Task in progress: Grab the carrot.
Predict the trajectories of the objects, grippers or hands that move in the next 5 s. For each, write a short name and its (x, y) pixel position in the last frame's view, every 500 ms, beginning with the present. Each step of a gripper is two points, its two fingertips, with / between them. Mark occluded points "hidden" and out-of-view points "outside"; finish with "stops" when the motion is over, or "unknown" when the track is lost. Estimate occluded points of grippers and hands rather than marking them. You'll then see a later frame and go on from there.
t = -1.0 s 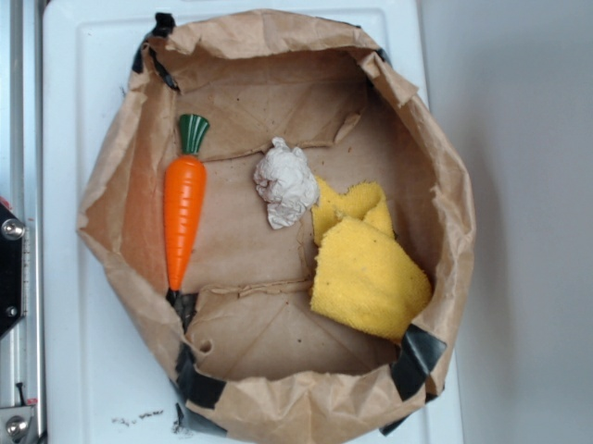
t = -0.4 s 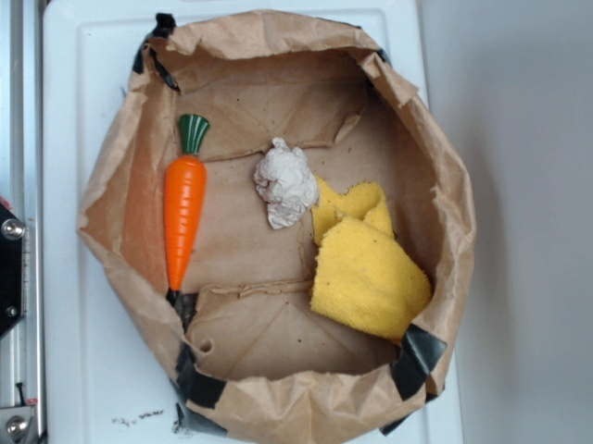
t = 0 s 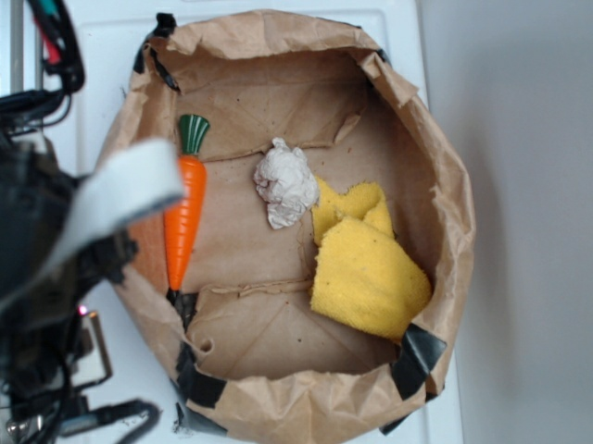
brown paper bag with black tape: (280, 227) (280, 227) (280, 227) (280, 227) (280, 227) (280, 227) (280, 227) (280, 227) (280, 227) (284, 235) (285, 241)
robot's right gripper: (77, 195)/(114, 334) (103, 178)/(178, 287) (105, 179)/(180, 287) (171, 191)/(254, 270) (199, 191)/(272, 263) (237, 175)/(303, 240) (223, 137)/(290, 201) (204, 121)/(269, 184) (202, 136)/(261, 196) (85, 174)/(136, 239) (17, 169)/(66, 237)

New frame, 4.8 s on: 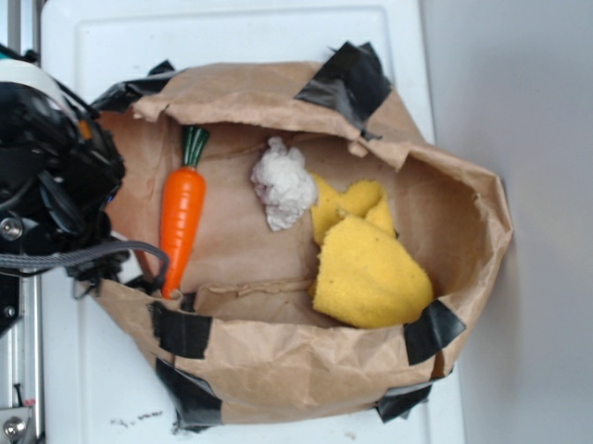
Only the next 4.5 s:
orange toy carrot: (183, 209) (183, 211) (184, 209) (228, 196) (243, 188) (255, 188) (258, 191) (260, 191) (265, 191) (268, 194)
crumpled white paper ball: (283, 184) (283, 184) (283, 184) hidden (337, 172) (337, 170) (339, 168) stops
brown paper bag with black tape: (286, 241) (283, 241) (285, 240) (278, 233) (277, 232) (277, 230) (277, 228) stops
robot's right gripper: (37, 172)/(86, 240) (16, 169)/(66, 238) (42, 179)/(98, 243) (208, 198)/(275, 244) (255, 178)/(325, 224) (259, 175)/(311, 210) (261, 164)/(320, 204) (256, 158)/(324, 205) (266, 153)/(328, 198) (277, 164)/(327, 197)

